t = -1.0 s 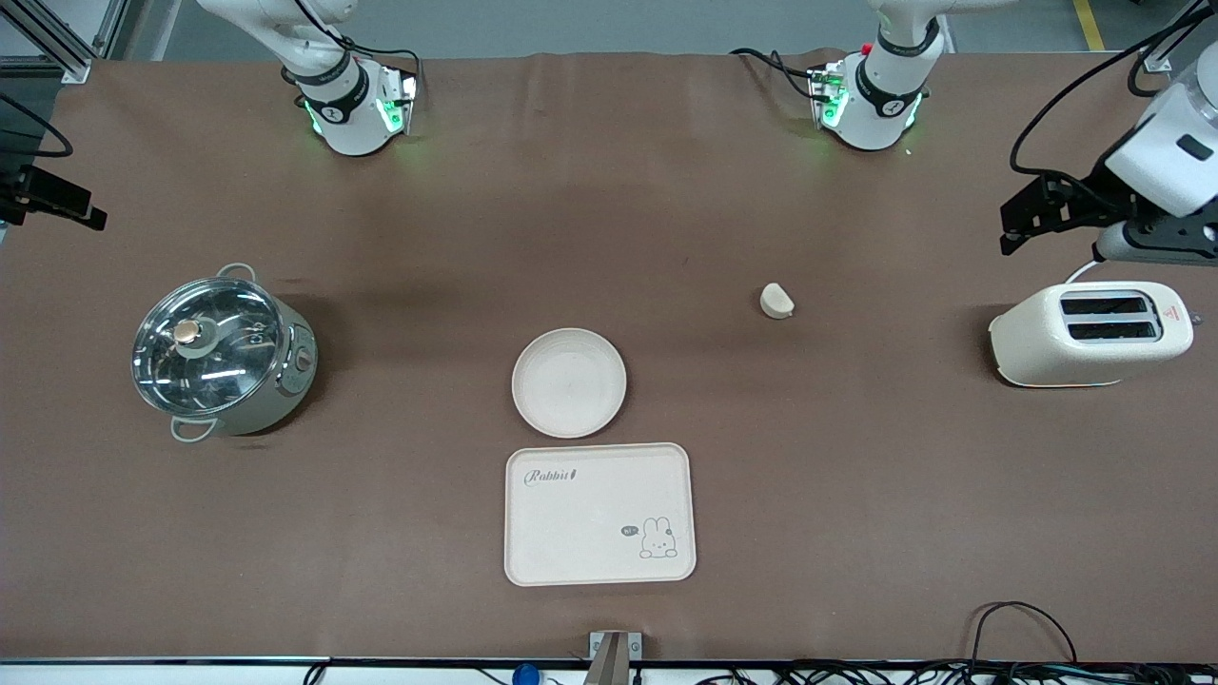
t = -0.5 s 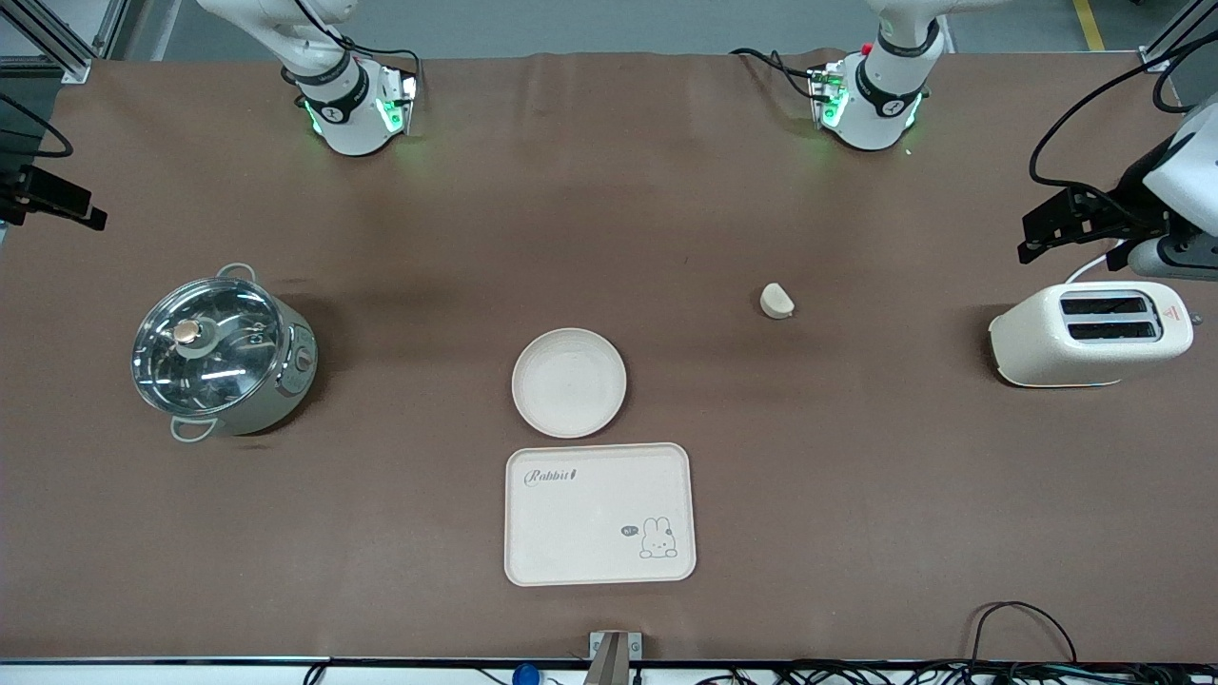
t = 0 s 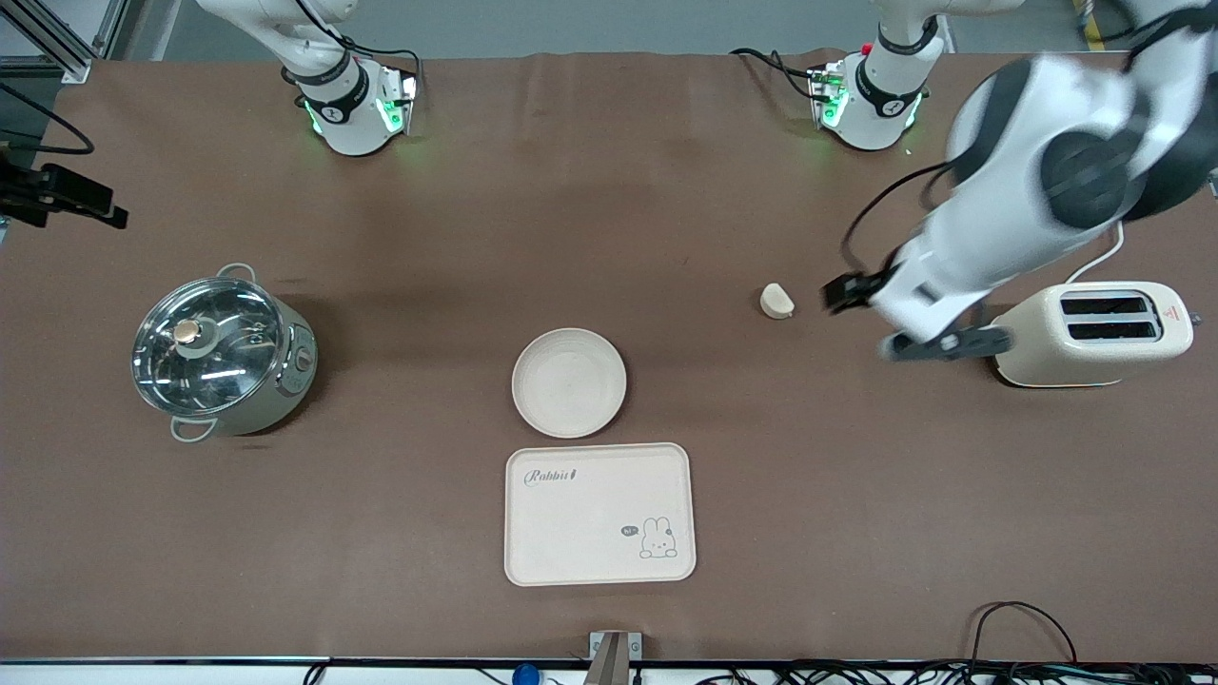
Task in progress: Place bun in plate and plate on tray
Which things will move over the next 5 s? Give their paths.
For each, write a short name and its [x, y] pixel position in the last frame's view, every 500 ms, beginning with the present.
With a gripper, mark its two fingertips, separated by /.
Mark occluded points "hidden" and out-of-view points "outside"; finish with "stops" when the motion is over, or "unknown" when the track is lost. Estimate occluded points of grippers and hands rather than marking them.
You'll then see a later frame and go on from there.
white bun: [776, 301] [776, 301] [776, 301] hidden hidden hidden hidden hidden hidden [603, 409] [603, 409]
robot's left gripper: [844, 304]/[911, 301] [745, 356]/[795, 342] [744, 323]/[791, 311] [751, 308]/[796, 297] [755, 313]/[786, 305] [760, 319]/[764, 318] [661, 329]/[665, 328] [603, 375]/[606, 374] [583, 387]/[616, 378] [587, 380]/[637, 367] [616, 388]/[668, 380]
robot's right gripper: [48, 220]/[122, 221] [172, 261]/[235, 252] [271, 288]/[325, 278] [370, 310]/[416, 302] [456, 340]/[499, 336] [481, 379]/[525, 375] [487, 390]/[532, 382] [496, 382]/[542, 372] [509, 384]/[547, 374] [500, 403]/[532, 396] [501, 413]/[527, 405]

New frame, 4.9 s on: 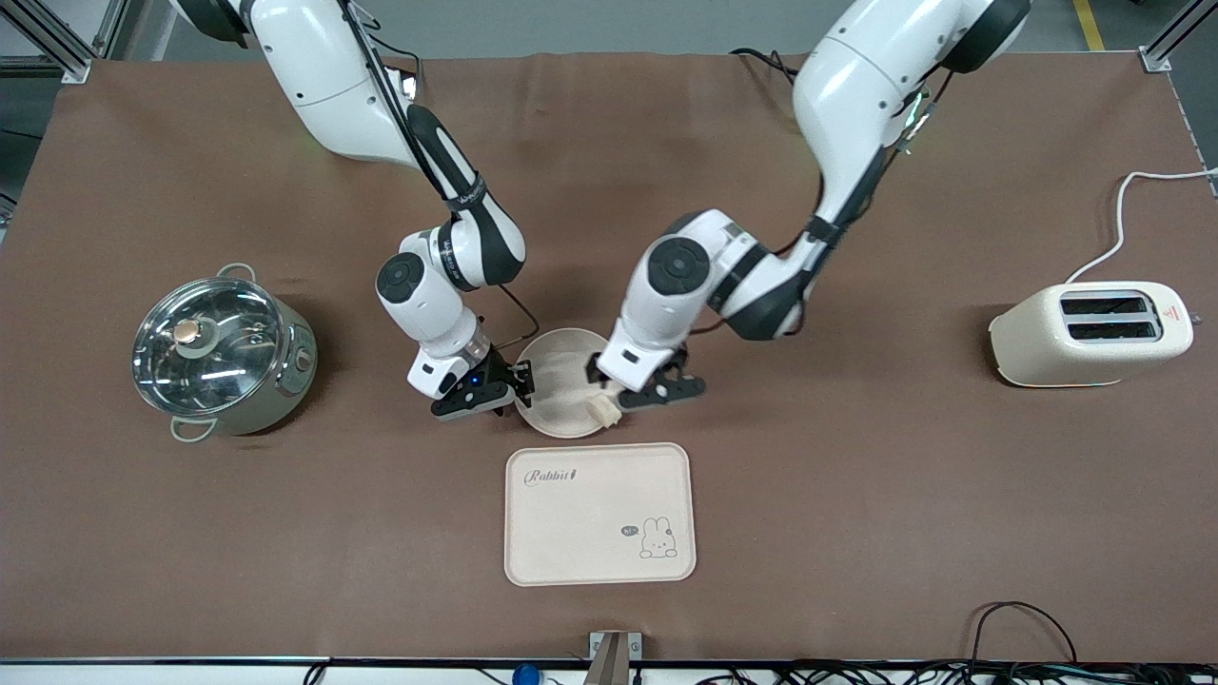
white bun: [603, 409] [603, 409] [594, 423] [612, 430] [619, 468] [621, 512] [622, 549] stops
round cream plate: [569, 382] [569, 382] [567, 391] [588, 396] [596, 429] [599, 471] [601, 507] stops
robot's left gripper: [601, 383]/[652, 374] [759, 404]/[821, 401] [874, 324]/[948, 323] [899, 253]/[981, 250] [901, 247]/[983, 246] [1005, 237]/[1091, 243] [1022, 241]/[1107, 246] stops
robot's right gripper: [501, 412]/[528, 404] [509, 411]/[525, 406] [513, 413]/[516, 413] [530, 410]/[533, 409] [531, 436]/[534, 436] [546, 484]/[548, 484] [546, 512]/[548, 512] [534, 519]/[550, 518] [535, 510]/[573, 510] [549, 452]/[591, 456] [519, 436]/[568, 433]

